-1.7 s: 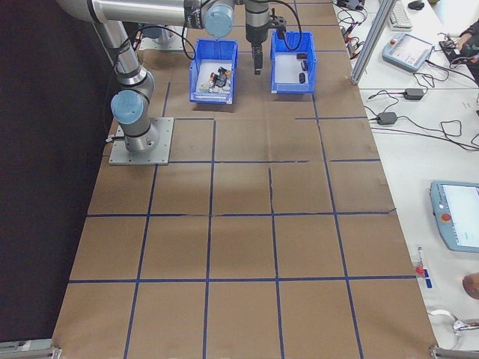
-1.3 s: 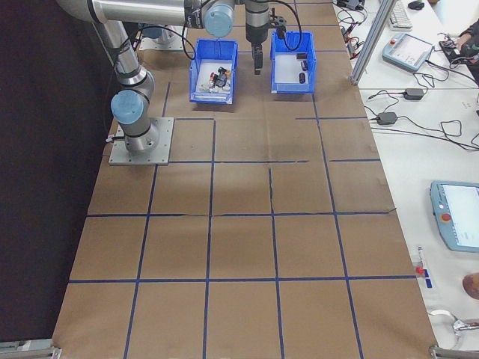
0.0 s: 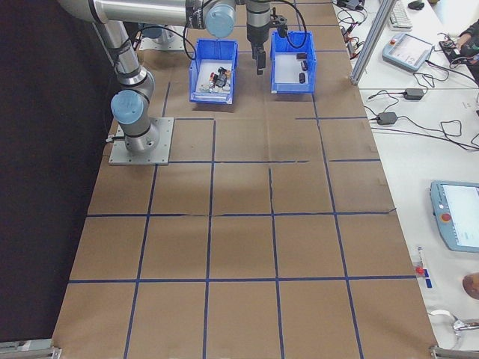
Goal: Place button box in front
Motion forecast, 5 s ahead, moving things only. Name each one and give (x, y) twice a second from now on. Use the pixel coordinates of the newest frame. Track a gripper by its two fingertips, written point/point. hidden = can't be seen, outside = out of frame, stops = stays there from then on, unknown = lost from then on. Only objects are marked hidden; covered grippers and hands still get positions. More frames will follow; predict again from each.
blue bin of dark cylinders: (293, 63) (293, 63) (293, 63) (293, 63) (293, 63) (293, 63) (293, 63) (293, 63) (295, 63) (300, 62) (306, 61)
robot's left gripper: outside outside outside outside outside (188, 5)/(206, 9) (182, 14)/(200, 17) (185, 22)/(203, 24) (184, 33)/(203, 35) (183, 45)/(201, 46) (185, 52)/(203, 53)
robot's right gripper: (257, 60)/(263, 75) (271, 56)/(282, 69) (276, 54)/(295, 63) (278, 48)/(298, 53) (278, 41)/(297, 44) (267, 38)/(285, 40) (264, 46)/(281, 47) (266, 55)/(281, 56) (273, 57)/(277, 57) (277, 53)/(277, 53) (286, 52)/(286, 52)

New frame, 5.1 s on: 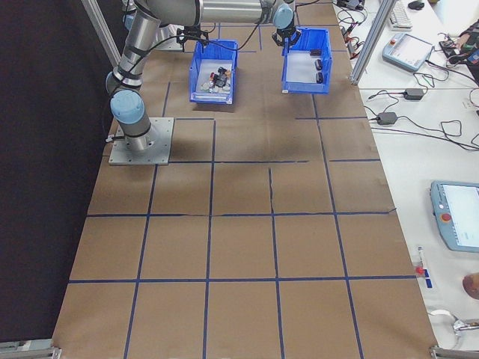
blue bin of buttons: (214, 72) (214, 72) (215, 70) (221, 64) (231, 58) (258, 49) (286, 40) (299, 46) (301, 60) (303, 71) (303, 71)
blue bin of dark cylinders: (307, 61) (315, 78) (318, 95) (301, 110) (287, 123) (283, 122) (279, 122) (270, 119) (257, 115) (245, 108) (238, 94)
robot's left gripper: (185, 53)/(203, 54) (186, 59)/(200, 60) (196, 64)/(197, 64) (202, 63)/(202, 63) (217, 39)/(217, 39) (237, 22)/(237, 22) (270, 25)/(270, 25) (288, 49)/(289, 48) (279, 60)/(295, 59) (273, 52)/(292, 51) (261, 16)/(278, 21)
robot's right gripper: (288, 53)/(289, 53) (299, 66)/(299, 66) (295, 89)/(295, 89) (275, 109)/(275, 109) (253, 110)/(253, 110) (251, 111)/(251, 111) (250, 111)/(250, 111) (246, 113)/(247, 112) (230, 110)/(231, 110) (223, 96)/(223, 96) (218, 84)/(218, 84)

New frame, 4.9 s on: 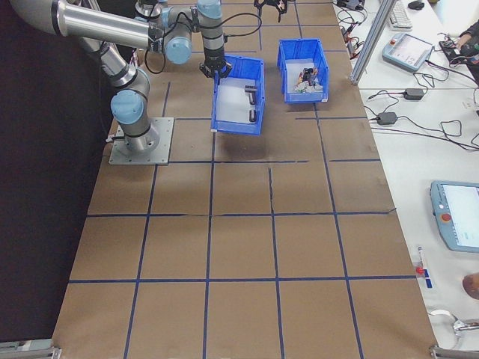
blue bin of dark cylinders: (238, 95) (236, 88) (235, 82) (233, 80) (232, 78) (231, 78) stops
robot's left gripper: (262, 20)/(280, 24) outside/(266, 0) outside outside outside outside stops
robot's right gripper: (218, 85)/(219, 85) (216, 76)/(216, 76) (215, 72)/(215, 71) (210, 70)/(216, 70) (203, 68)/(221, 66) (210, 62)/(228, 61) (216, 57)/(235, 59) (230, 61)/(249, 66) (252, 62)/(262, 76) (273, 56)/(276, 71) (271, 58)/(274, 73)

